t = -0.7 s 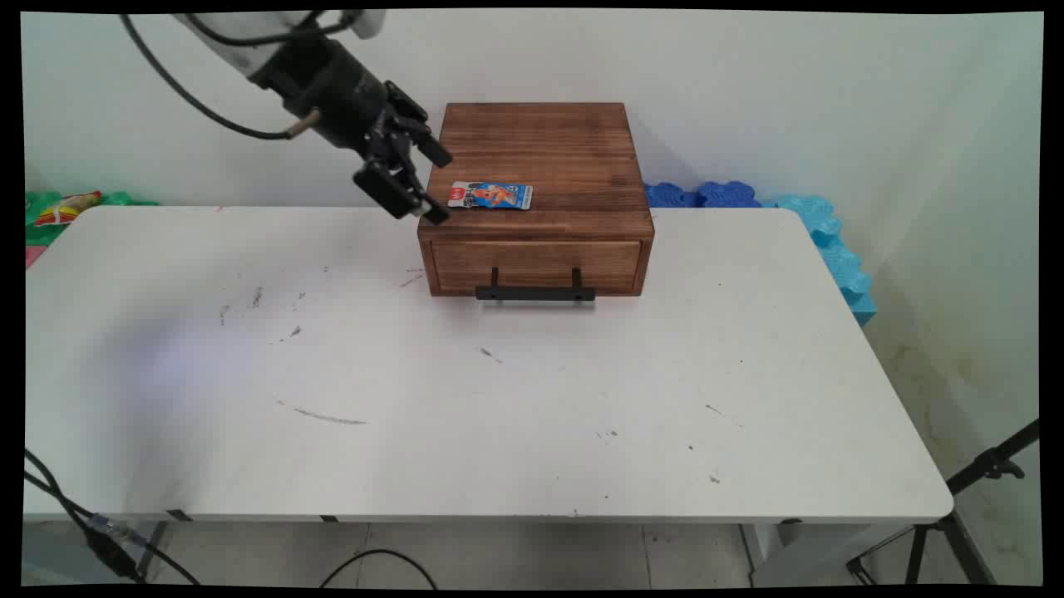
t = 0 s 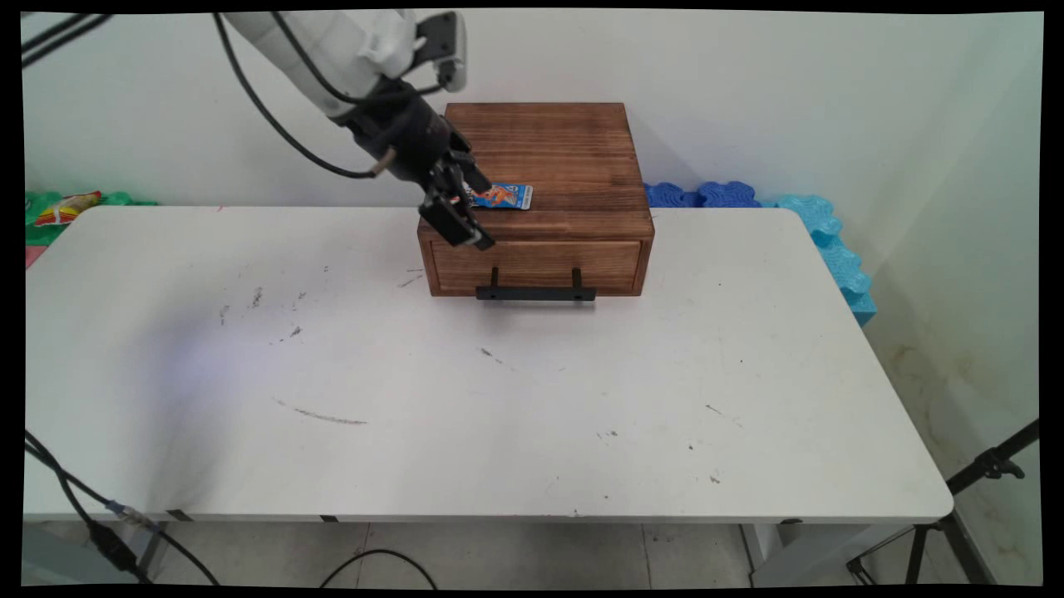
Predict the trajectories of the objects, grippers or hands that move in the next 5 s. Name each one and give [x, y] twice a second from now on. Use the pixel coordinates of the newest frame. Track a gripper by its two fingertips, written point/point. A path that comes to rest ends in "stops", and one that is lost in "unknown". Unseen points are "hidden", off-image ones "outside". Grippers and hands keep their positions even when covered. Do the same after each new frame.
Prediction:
wooden drawer with black handle: [535, 226] [535, 226] [535, 226] [535, 226] [535, 226] [535, 226] [535, 227] [535, 231] [536, 237] [537, 248] [537, 262]
black robot gripper: [487, 188]/[489, 244] [498, 211]/[501, 267] [508, 235]/[514, 289] [518, 257]/[524, 310] [522, 270]/[528, 322] [526, 283]/[532, 334] [531, 290]/[538, 342] [533, 297]/[541, 350] [533, 306]/[542, 361] [530, 320]/[539, 377] [527, 339]/[535, 398]

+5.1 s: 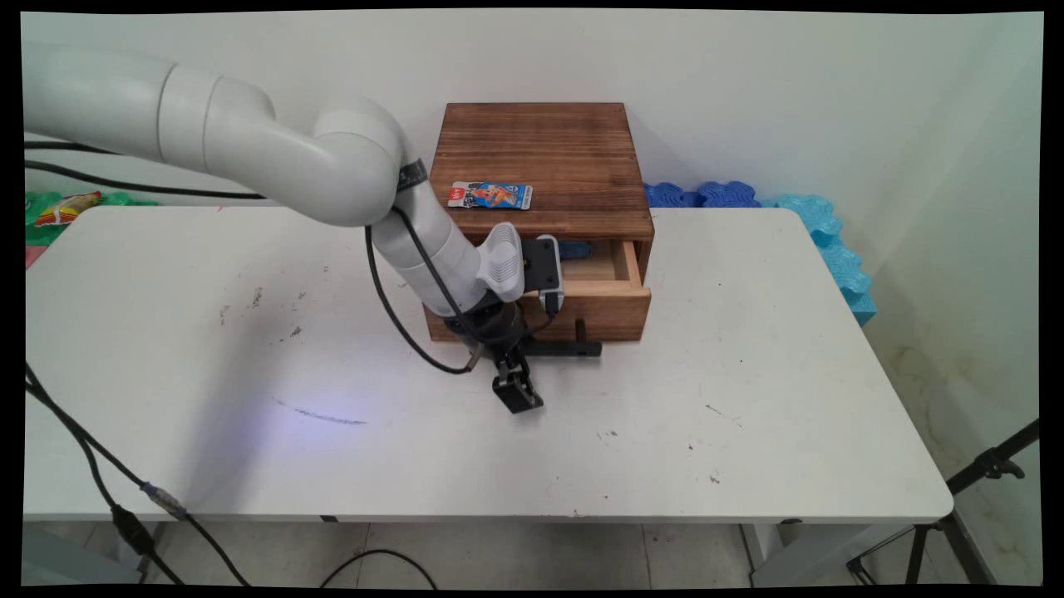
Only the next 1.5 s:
wooden drawer with black handle: [537, 266] [538, 281] [540, 299] [541, 319]
blue snack pack: [552, 243] [552, 256] [553, 273] [554, 291]
dark packet with orange mark: hidden [527, 291] [527, 305] [527, 327]
black robot gripper: [527, 344]/[535, 404] [526, 365]/[535, 427] [524, 391]/[534, 457] [521, 419]/[531, 489]

